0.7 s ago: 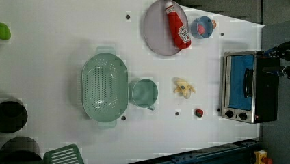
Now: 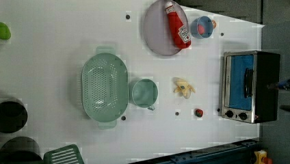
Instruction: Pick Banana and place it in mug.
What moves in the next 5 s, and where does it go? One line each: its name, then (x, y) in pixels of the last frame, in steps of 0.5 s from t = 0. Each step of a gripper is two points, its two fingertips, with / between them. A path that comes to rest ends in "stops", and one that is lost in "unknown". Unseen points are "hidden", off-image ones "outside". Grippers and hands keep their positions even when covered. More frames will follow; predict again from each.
yellow peeled toy banana: (184, 88) (184, 88) (184, 88) (184, 89) (189, 85) (202, 81) (230, 79) (233, 82) (202, 90) (171, 97) (150, 99)
black two-finger robot gripper: (266, 87)/(280, 107) (209, 94)/(222, 109) (193, 83)/(207, 92) (178, 84)/(191, 92) (183, 83)/(192, 87) (197, 81)/(202, 83) (224, 78)/(230, 80) (226, 82)/(232, 83) (196, 90)/(201, 91) (166, 97)/(171, 99) (152, 99)/(160, 102)

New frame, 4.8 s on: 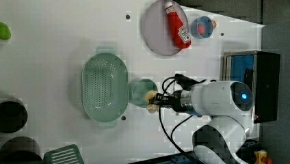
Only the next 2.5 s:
yellow peeled toy banana: (152, 101) (148, 96) (145, 91) (144, 89) stops
black two-finger robot gripper: (148, 101)/(153, 103) (159, 94)/(169, 100) (170, 87)/(186, 98) (213, 74)/(229, 91) (269, 74)/(280, 95) (281, 80)/(289, 101)

